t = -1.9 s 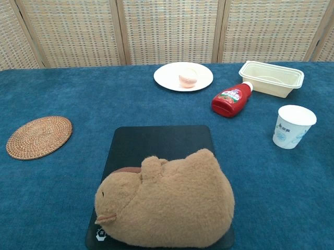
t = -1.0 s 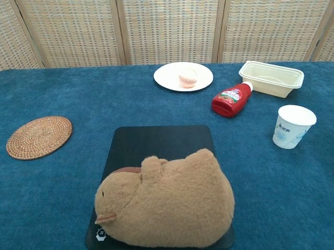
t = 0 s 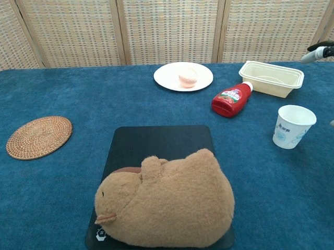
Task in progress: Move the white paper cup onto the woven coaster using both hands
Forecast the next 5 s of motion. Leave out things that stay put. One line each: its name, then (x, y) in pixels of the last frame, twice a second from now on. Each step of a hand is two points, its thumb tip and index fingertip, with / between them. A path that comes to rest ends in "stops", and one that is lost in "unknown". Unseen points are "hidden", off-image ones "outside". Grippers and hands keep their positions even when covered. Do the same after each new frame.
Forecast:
white paper cup with blue print: (293, 126) (293, 126) (293, 126) (293, 126) (291, 126) (262, 109) (192, 100) (143, 111) (133, 123) stops
right robot hand: (331, 123)/(302, 61) (315, 133)/(286, 83) (310, 138)/(282, 95) (307, 138)/(282, 104) (300, 135)/(283, 108) (270, 118)/(256, 93) (200, 109)/(186, 83) (151, 120)/(137, 95) (147, 129)/(131, 105) (163, 128)/(139, 88) (227, 111)/(198, 54)

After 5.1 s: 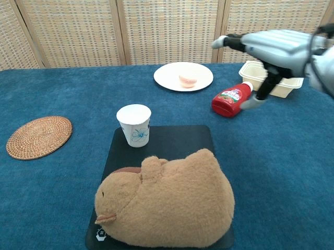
white paper cup with blue print: (135, 124) (135, 124) (135, 124) (135, 124) (135, 124) (135, 124) (135, 124) (128, 129) (121, 126) (89, 107) (36, 112)
right robot hand: (242, 107)/(213, 47) (308, 126)/(283, 53) outside outside outside outside outside outside outside outside outside
left robot hand: outside outside (0, 95)/(24, 36) (32, 103)/(69, 48) (71, 114)/(112, 66) (95, 124)/(136, 81) (114, 132)/(151, 93) (114, 139)/(139, 113) (114, 125)/(128, 110) (81, 107)/(96, 91) (25, 112)/(41, 96)

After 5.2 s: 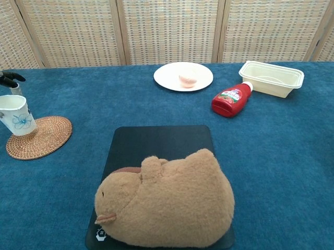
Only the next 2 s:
white paper cup with blue print: (15, 115) (25, 117) (31, 116) stops
left robot hand: (3, 115)/(19, 98) (9, 124)/(33, 97) (11, 121)/(39, 83) (9, 112)/(34, 70) outside

